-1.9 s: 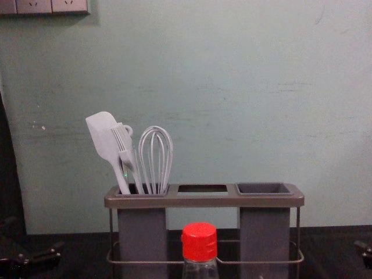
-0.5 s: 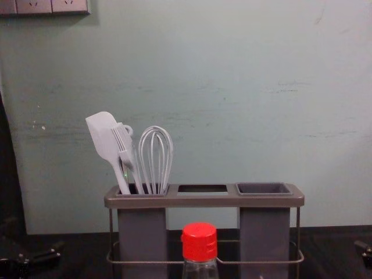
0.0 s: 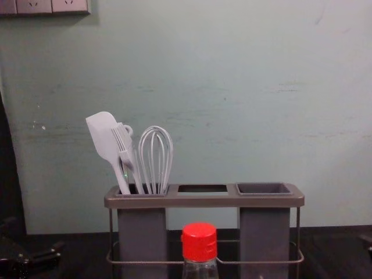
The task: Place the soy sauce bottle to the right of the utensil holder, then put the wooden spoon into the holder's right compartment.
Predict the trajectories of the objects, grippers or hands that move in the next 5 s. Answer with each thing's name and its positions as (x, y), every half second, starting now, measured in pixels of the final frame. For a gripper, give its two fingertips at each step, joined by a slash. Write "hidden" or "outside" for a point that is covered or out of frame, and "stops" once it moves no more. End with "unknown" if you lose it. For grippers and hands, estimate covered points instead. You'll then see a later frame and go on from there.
soy sauce bottle with red cap: (201, 278) (201, 278) (201, 278) (201, 278) (201, 278) (201, 278) (201, 278) (201, 278) (202, 278) (204, 278) (222, 278)
robot's right gripper: (364, 244)/outside outside outside outside (269, 275)/(300, 228) (206, 271)/(243, 231) (181, 271)/(220, 230) (167, 262)/(208, 225) (165, 261)/(207, 225) (174, 252)/(199, 230) (181, 245)/(197, 231)

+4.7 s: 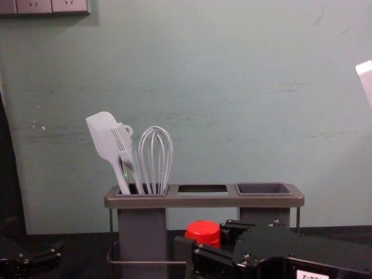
soy sauce bottle with red cap: (204, 278) (234, 278) (300, 272) (371, 262) hidden (367, 220) (351, 225) (342, 232) (340, 238) (342, 241) (344, 242)
robot's right gripper: (179, 248)/(196, 233) (185, 229)/(202, 215) (275, 207)/(290, 191) outside outside (368, 154)/outside (341, 166)/(353, 160) (326, 177)/(339, 171) (325, 184)/(337, 177) (328, 187)/(340, 180) (330, 189)/(342, 183)

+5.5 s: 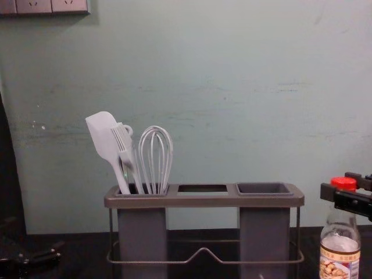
robot's right gripper: (325, 190)/(345, 180) (320, 193)/(352, 176) (332, 132)/(368, 112) (293, 145)/(326, 115) (260, 270)/(298, 233) outside outside outside outside outside outside

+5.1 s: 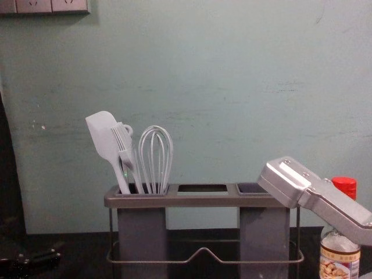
wooden spoon: hidden hidden hidden (315, 169) (302, 104) (267, 88) (247, 105) (244, 119) (246, 130) (255, 135) (267, 158)
robot's right gripper: outside outside outside/(270, 262) (244, 152)/(279, 126) (251, 36)/(291, 20) (222, 49)/(257, 36) (206, 71)/(238, 59) (204, 83)/(235, 71) (207, 97)/(239, 84) (225, 96)/(258, 83) (248, 122)/(280, 106)

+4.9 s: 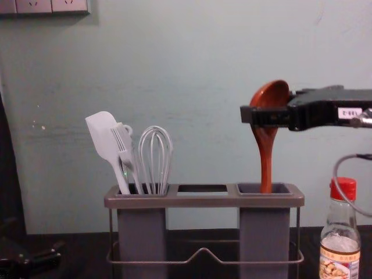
wooden spoon: (267, 152) (269, 183) (268, 187) (254, 190) (250, 191) stops
robot's right gripper: (245, 115)/(278, 100) (246, 147)/(278, 130) (246, 154)/(277, 137) (243, 155)/(280, 134) (263, 130)/(309, 108) (307, 138)/(370, 113) (338, 191)/outside (353, 250)/outside (347, 262)/outside (348, 261)/outside (348, 260)/outside

